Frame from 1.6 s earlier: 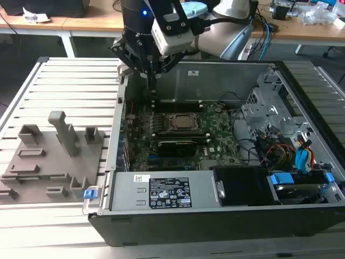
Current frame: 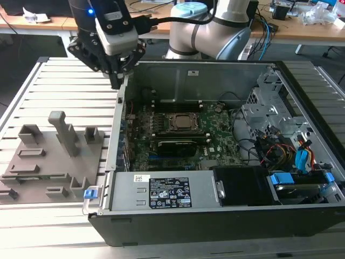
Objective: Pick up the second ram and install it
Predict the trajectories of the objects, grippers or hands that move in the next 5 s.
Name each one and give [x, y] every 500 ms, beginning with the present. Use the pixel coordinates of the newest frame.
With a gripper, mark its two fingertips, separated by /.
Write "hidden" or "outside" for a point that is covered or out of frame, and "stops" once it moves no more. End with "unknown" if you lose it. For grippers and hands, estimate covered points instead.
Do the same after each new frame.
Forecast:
gripper: [115, 88]/[114, 88] [93, 88]/[93, 88] [80, 88]/[80, 88] [70, 88]/[69, 88] [59, 89]/[59, 89] [50, 89]/[49, 89] [38, 89]/[37, 89] [29, 89]/[29, 89] [18, 90]/[17, 90] [13, 93]/[13, 93] [8, 97]/[8, 97]

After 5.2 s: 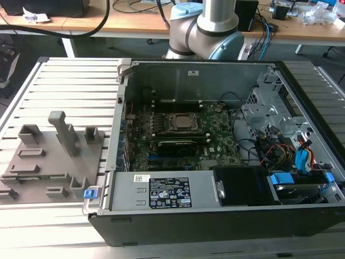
gripper: [6, 99]/[6, 99] [2, 102]/[1, 102] outside outside stops

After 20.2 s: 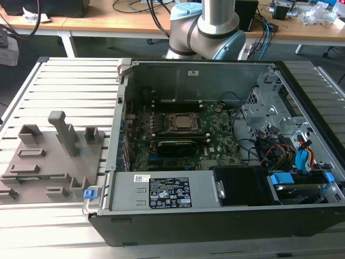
gripper: outside outside outside [1, 132]/outside [2, 134]/outside [3, 135]/outside [4, 137]/outside [5, 138]/outside [8, 142]/[1, 153] [8, 143]/[2, 154] [10, 145]/[4, 156]

